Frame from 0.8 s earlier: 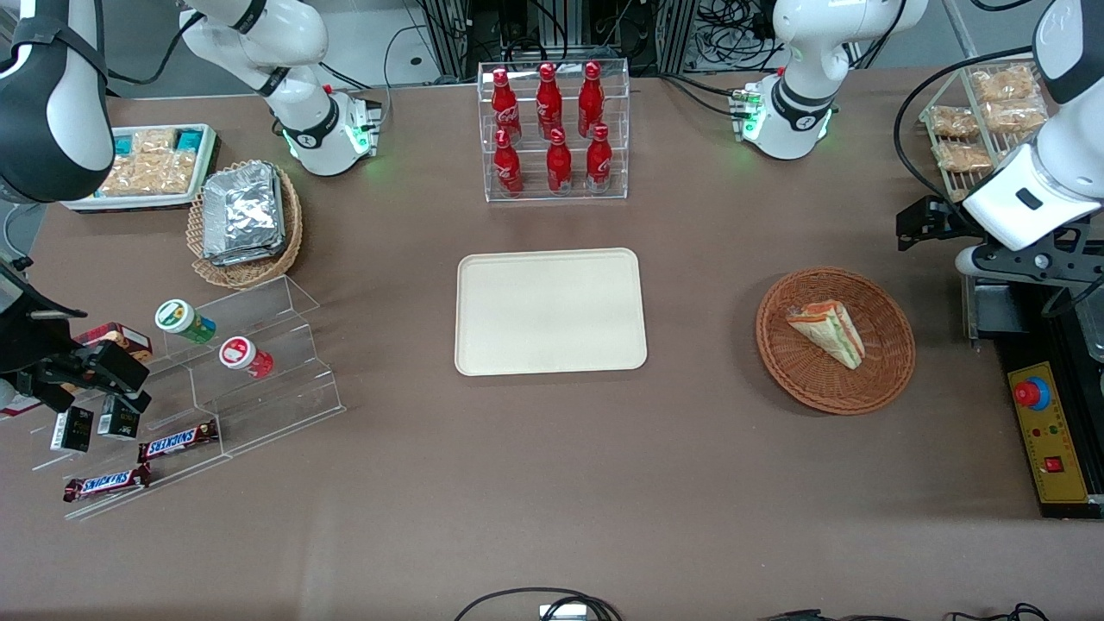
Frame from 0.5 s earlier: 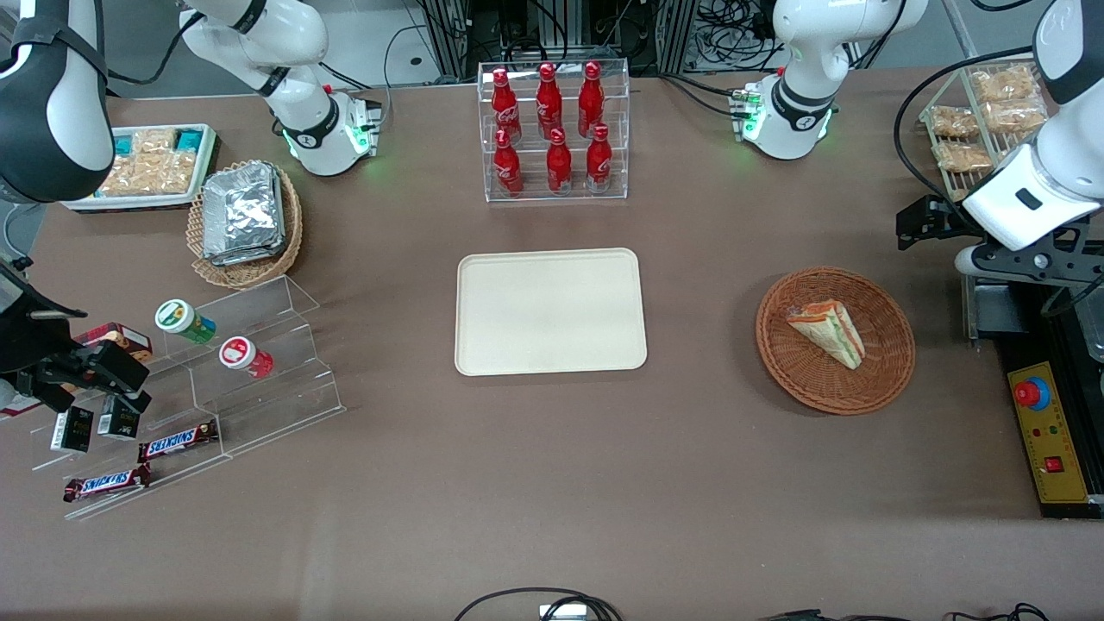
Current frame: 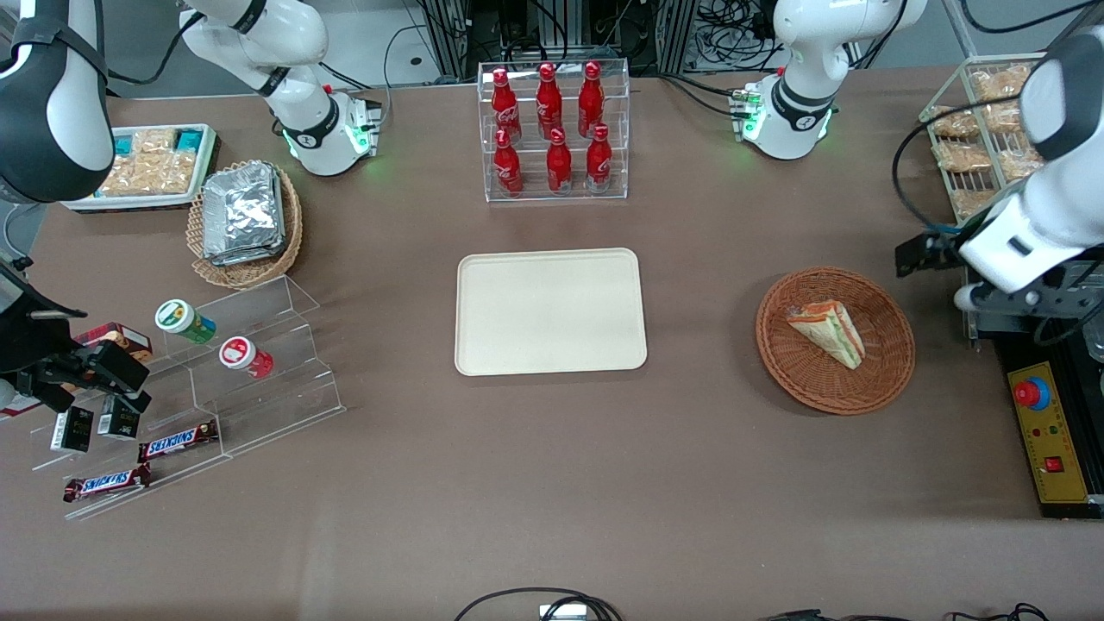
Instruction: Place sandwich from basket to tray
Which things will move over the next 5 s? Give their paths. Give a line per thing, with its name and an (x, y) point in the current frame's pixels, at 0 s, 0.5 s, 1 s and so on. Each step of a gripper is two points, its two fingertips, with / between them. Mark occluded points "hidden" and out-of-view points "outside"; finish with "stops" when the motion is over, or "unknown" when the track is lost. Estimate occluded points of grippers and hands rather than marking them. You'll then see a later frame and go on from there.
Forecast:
wrapped triangular sandwich: (830, 331) (830, 331) (830, 331) (830, 331) (830, 331) (832, 332) (842, 334) (837, 330) (764, 318) (692, 305) (638, 295)
gripper: (902, 271)/(968, 275) (864, 307)/(918, 297) (840, 321)/(883, 300) (822, 331)/(857, 306) (810, 332)/(841, 308) (818, 329)/(832, 317) (836, 325)/(843, 319) (832, 319)/(842, 314) (755, 302)/(766, 300) (675, 284)/(686, 285) (622, 269)/(632, 271)

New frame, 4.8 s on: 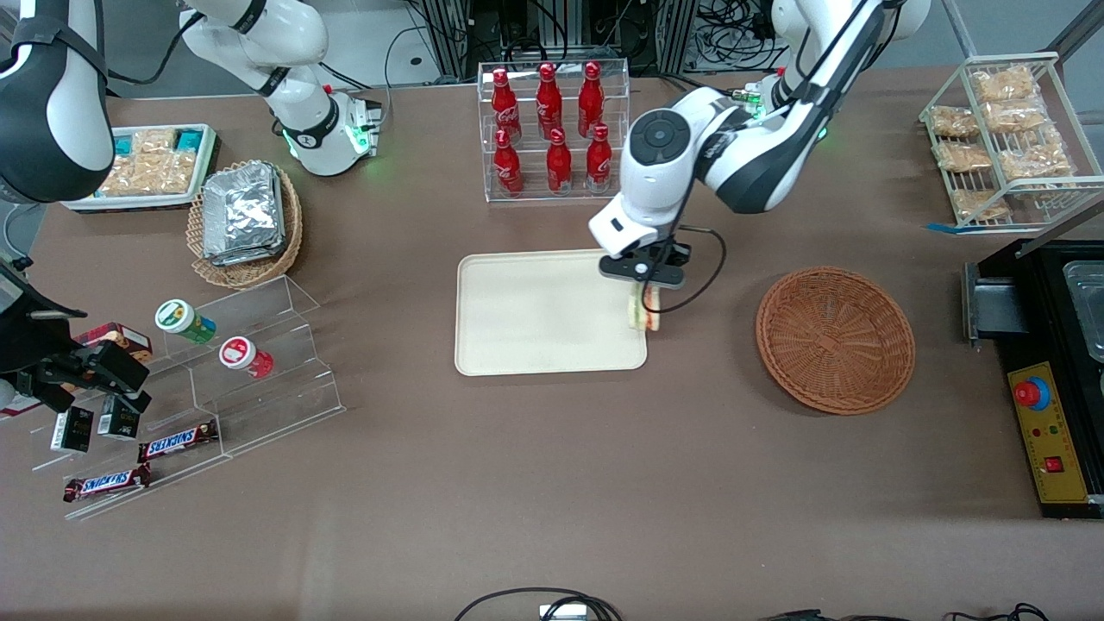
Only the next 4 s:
wrapped triangular sandwich: (645, 297) (625, 293) (606, 289) hidden hidden hidden (600, 288) stops
gripper: (641, 271)/(651, 273) (602, 269)/(611, 271) (597, 274)/(606, 275) (584, 273)/(615, 276) (577, 290)/(622, 291) (604, 327)/(654, 318) (689, 351)/(743, 330) (761, 333)/(822, 317) (873, 285)/(943, 278)

